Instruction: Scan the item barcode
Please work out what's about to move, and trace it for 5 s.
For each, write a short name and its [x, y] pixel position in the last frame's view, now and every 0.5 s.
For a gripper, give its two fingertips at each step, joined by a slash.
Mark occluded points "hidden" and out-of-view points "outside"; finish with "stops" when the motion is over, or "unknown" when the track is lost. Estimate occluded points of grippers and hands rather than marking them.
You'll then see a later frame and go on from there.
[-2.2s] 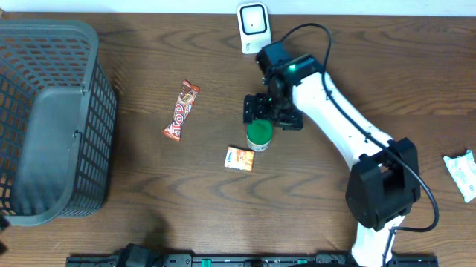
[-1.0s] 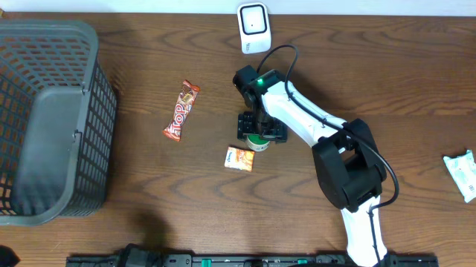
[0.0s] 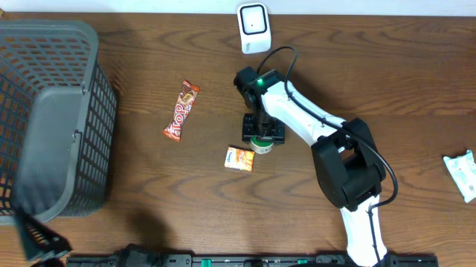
white jar with green lid: [262, 139] hidden hidden hidden hidden hidden hidden [378, 68] [401, 85] [441, 113] [472, 136]
robot's left gripper: outside/[25, 204] [37, 195]/[78, 167] [87, 163]/[117, 141] [124, 151]/[165, 148] [133, 156]/[173, 158] [134, 157]/[173, 159] [134, 157]/[173, 159] [134, 157]/[173, 159] [134, 157]/[173, 159] [134, 157]/[173, 159] [127, 158]/[167, 157]
robot's right gripper: [253, 143]/[274, 144] [253, 102]/[275, 101] [244, 41]/[267, 38] [258, 21]/[281, 19] [244, 9]/[266, 8] [243, 9]/[264, 7] [254, 25]/[275, 20] [337, 52]/[362, 49] [427, 77]/[450, 88] [464, 115]/outside [468, 123]/outside

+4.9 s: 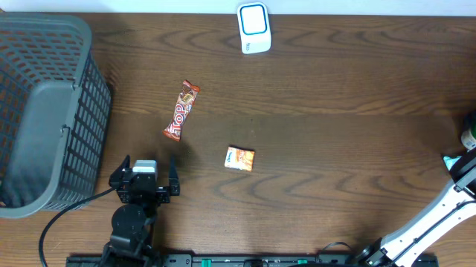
small orange box: [239, 159] [239, 159] [239, 159] [239, 159] [239, 159] [239, 159] [239, 159] [239, 159] [249, 158] [266, 156] [283, 154]
robot's right gripper: [468, 126]/outside [471, 105]/outside [376, 58]/[403, 80] [273, 73]/[307, 81] [243, 113]/[277, 122] [227, 130]/[261, 138] [219, 144]/[253, 152] [226, 156]/[259, 162] [228, 165]/[248, 168] [249, 167]/[270, 172] [271, 155]/[290, 164]

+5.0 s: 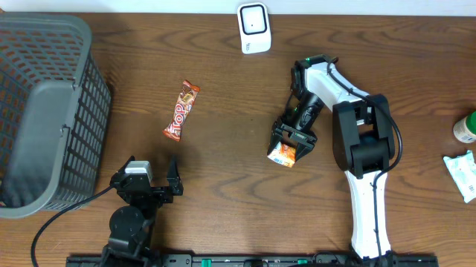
small orange box: [283, 154] [281, 151] hidden hidden hidden hidden hidden [446, 106] hidden hidden hidden
robot's right gripper: [271, 155]/[290, 164] [270, 152]/[288, 158] [266, 88]/[282, 91] [255, 12]/[275, 13] [240, 19]/[258, 18] [250, 24]/[269, 22] [343, 30]/[365, 32] [431, 87]/[451, 96] [438, 89]/[470, 109] [369, 62]/[399, 81] [268, 72]/[301, 81]

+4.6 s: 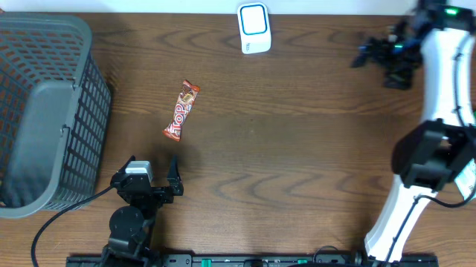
red candy bar: [181, 111] [181, 111] [181, 111] [181, 111] [181, 111] [189, 115] [215, 128] [264, 144] [275, 146] stops
robot's right gripper: [349, 65]/[379, 82] [252, 78]/[285, 86] [185, 102]/[219, 101] [167, 119]/[199, 118] [164, 109]/[196, 113] [182, 116]/[192, 117] [221, 138]/[221, 138] [268, 148]/[274, 148] [268, 144]/[303, 142] [256, 154]/[289, 148] [265, 147]/[291, 142]

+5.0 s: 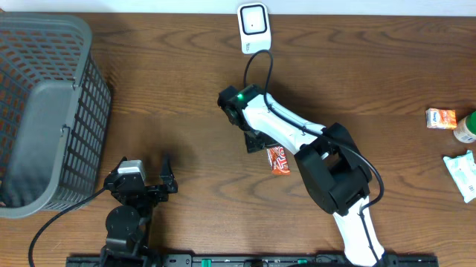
red candy bar: [275, 146] [281, 150] [268, 159] [211, 183] [204, 188] [204, 188] [204, 188] [203, 192] [225, 171] [271, 132] [280, 124]
robot's right gripper: [265, 147]/[291, 142] [294, 146]/[295, 146] [259, 158]/[259, 158] [226, 160]/[226, 160] [219, 167]/[246, 159] [195, 191]/[225, 180] [199, 194]/[219, 188] [206, 207]/[214, 205] [228, 195]/[228, 195] [279, 135]/[291, 134] [267, 121]/[301, 116]

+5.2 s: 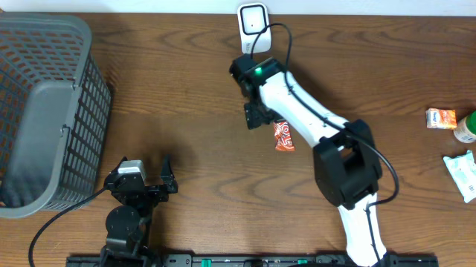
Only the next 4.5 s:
red candy bar: [280, 124] [280, 124] [303, 123] [305, 123] [305, 123] [305, 123] [310, 122] [259, 135] [236, 132] [223, 124]
robot's right gripper: [262, 122]/[295, 116] [271, 122]/[290, 119] [294, 130]/[298, 128] [291, 129]/[291, 129] [276, 134]/[295, 127] [303, 126]/[318, 122] [314, 127]/[314, 127] [248, 142]/[248, 142] [232, 133]/[232, 133] [223, 125]/[223, 125]

